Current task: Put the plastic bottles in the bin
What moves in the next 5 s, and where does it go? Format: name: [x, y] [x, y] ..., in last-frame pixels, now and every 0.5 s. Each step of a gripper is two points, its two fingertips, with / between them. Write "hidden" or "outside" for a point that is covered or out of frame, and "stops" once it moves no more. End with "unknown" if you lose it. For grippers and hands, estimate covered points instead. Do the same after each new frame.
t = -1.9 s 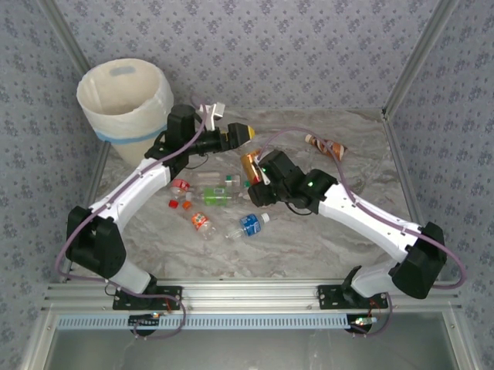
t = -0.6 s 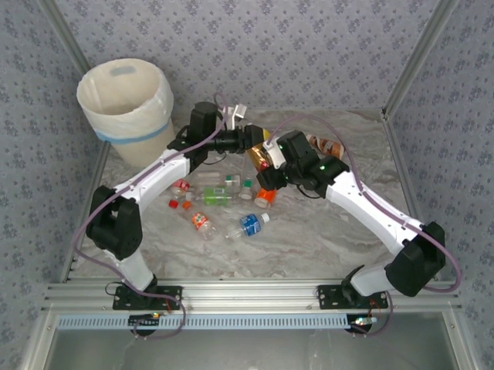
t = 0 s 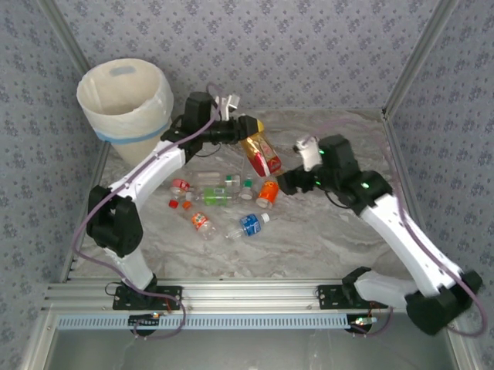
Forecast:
gold and red label bottle: [258, 148] [201, 105] [145, 86] [124, 97] hidden hidden [118, 106] stops
orange label bottle with gold cap: [270, 189] [270, 189] [271, 189] [272, 190] [272, 190] [272, 190] [272, 185] [272, 174] [260, 165] [255, 162] [248, 160]
robot's left gripper: [254, 132]/[261, 128] [194, 89]/[205, 85] [119, 64]/[134, 57] [101, 72]/[122, 60] [125, 87]/[149, 71] [175, 115]/[200, 106] [178, 132]/[202, 123] [204, 142]/[224, 135] [241, 148]/[256, 144] [252, 142]/[259, 138] [251, 141]/[257, 138]
robot's right gripper: [280, 177]/[303, 164] [305, 217]/[331, 204] [296, 211]/[322, 203] [283, 205]/[309, 199] [282, 187]/[310, 189] [267, 189]/[290, 196] [263, 197]/[279, 202] [266, 185]/[281, 186] [253, 178]/[265, 175] [245, 177]/[256, 172] [246, 173]/[265, 164]

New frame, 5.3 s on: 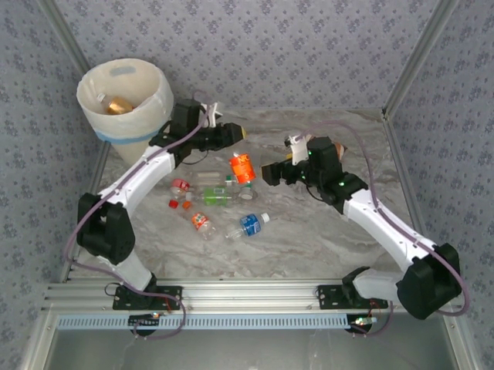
orange label bottle with gold cap: [239, 160] [190, 123] [131, 89] [138, 91] [145, 101] [143, 103] hidden [143, 103] stops
brown coffee bottle: [326, 147] [326, 147] [326, 147] [326, 148] [324, 148] [317, 147] [313, 146] [302, 146] [273, 149] [245, 150] [239, 148]
robot's left gripper: [238, 137]/[244, 134] [178, 94]/[189, 92] [100, 68]/[113, 62] [108, 55]/[123, 44] [114, 81]/[135, 63] [116, 64]/[140, 48] [149, 96]/[171, 82] [181, 122]/[199, 107] [209, 152]/[227, 139] [233, 135]/[246, 126] [238, 132]/[243, 129]
robot's right gripper: [263, 168]/[287, 158] [294, 155]/[323, 150] [308, 150]/[334, 142] [311, 154]/[330, 142] [319, 156]/[335, 141] [324, 159]/[338, 145] [322, 160]/[330, 152] [310, 158]/[322, 151] [270, 171]/[281, 165] [240, 170]/[251, 163] [232, 166]/[242, 160]

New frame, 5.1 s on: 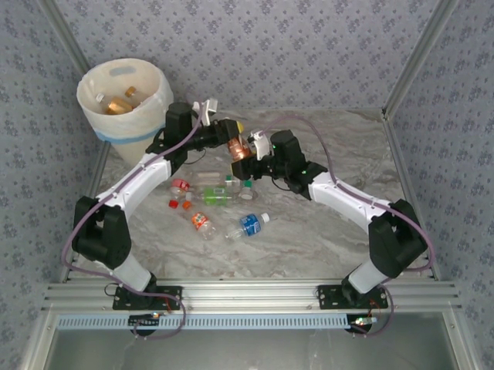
brown coffee bottle: [238, 147] [212, 145] [164, 127] [130, 106] [110, 90] [105, 96] hidden hidden [106, 112] stops
robot's left gripper: [237, 131]/[242, 128] [213, 132]/[220, 129] [140, 102]/[152, 99] [96, 83]/[107, 78] [88, 68]/[99, 63] [65, 69]/[75, 64] [61, 85]/[91, 72] [113, 106]/[144, 94] [157, 171]/[184, 163] [167, 185]/[190, 180] [170, 187]/[187, 184]
robot's right gripper: [230, 165]/[242, 159] [235, 156]/[256, 145] [255, 140]/[281, 136] [273, 139]/[301, 140] [280, 143]/[308, 145] [282, 145]/[310, 147] [282, 145]/[310, 148] [283, 146]/[311, 150] [286, 148]/[315, 152] stops

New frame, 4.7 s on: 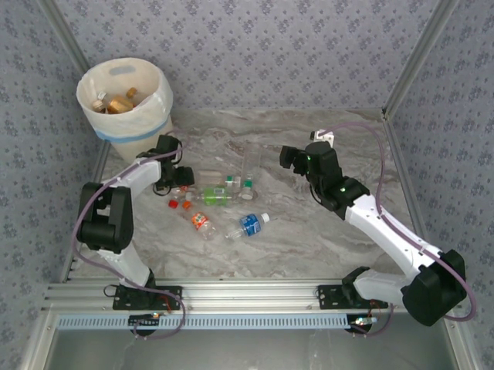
clear bottle with red cap and label: [178, 190] [177, 185] [176, 173] [178, 130] hidden hidden hidden hidden hidden hidden hidden
robot's left gripper: [169, 185]/[188, 181] [171, 187]/[186, 184] [167, 169]/[182, 168] [176, 131]/[193, 132] [148, 63]/[168, 65] [121, 72]/[140, 73] [132, 81]/[153, 81] [138, 75]/[165, 69] [190, 114]/[217, 109] [182, 148]/[207, 139] [170, 155]/[195, 144]
robot's right gripper: [289, 149]/[317, 154] [286, 151]/[314, 156] [284, 144]/[312, 149] [287, 137]/[315, 142] [301, 142]/[328, 149] [311, 148]/[339, 157] [313, 151]/[340, 161] [310, 152]/[338, 162] [297, 167]/[323, 175] [258, 189]/[283, 191] [249, 191]/[267, 191]

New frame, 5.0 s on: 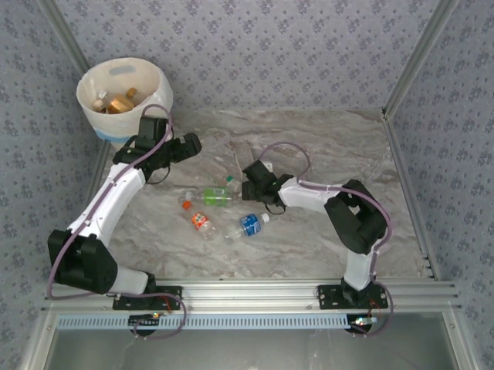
clear bottle with green neck band: [248, 170] [246, 169] [235, 144] [220, 143] [192, 123] [154, 86] [141, 82] [128, 79] [120, 77] [117, 78] [114, 79]
robot's left gripper: [171, 155]/[195, 144] [169, 158]/[194, 146] [193, 148]/[211, 136] [207, 148]/[222, 137] [206, 127]/[216, 122] [131, 76]/[148, 71] [79, 77]/[91, 66] [96, 89]/[99, 72] [96, 74]/[97, 44] [98, 78]/[110, 51] [145, 81]/[174, 69]
robot's right gripper: [249, 191]/[267, 191] [253, 191]/[264, 191] [243, 177]/[253, 176] [223, 176]/[232, 174] [221, 172]/[241, 163] [243, 160]/[269, 152] [246, 159]/[273, 152] [246, 161]/[273, 155] [246, 163]/[274, 158] [252, 162]/[280, 158] [261, 167]/[289, 168]

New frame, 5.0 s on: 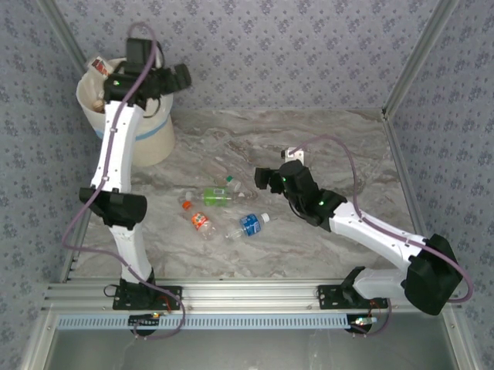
small bottle with orange cap and label: [199, 220] [199, 220] [199, 220] [199, 220] [195, 222] [179, 192] hidden hidden hidden hidden hidden
robot's left gripper: [152, 86]/[181, 77] [191, 132]/[220, 128] [180, 214]/[208, 206] [189, 227]/[213, 217] [191, 227]/[205, 221] [176, 196]/[188, 191] [144, 111]/[157, 105] [98, 83]/[111, 75] [69, 81]/[95, 65] [96, 90]/[125, 76] [147, 109]/[176, 102]
robot's right gripper: [261, 169]/[290, 169] [277, 181]/[305, 181] [283, 181]/[311, 184] [283, 182]/[310, 185] [281, 180]/[308, 184] [272, 173]/[300, 175] [263, 161]/[290, 162] [266, 159]/[293, 160] [274, 163]/[301, 165] [275, 166]/[303, 168] [278, 175]/[306, 177]

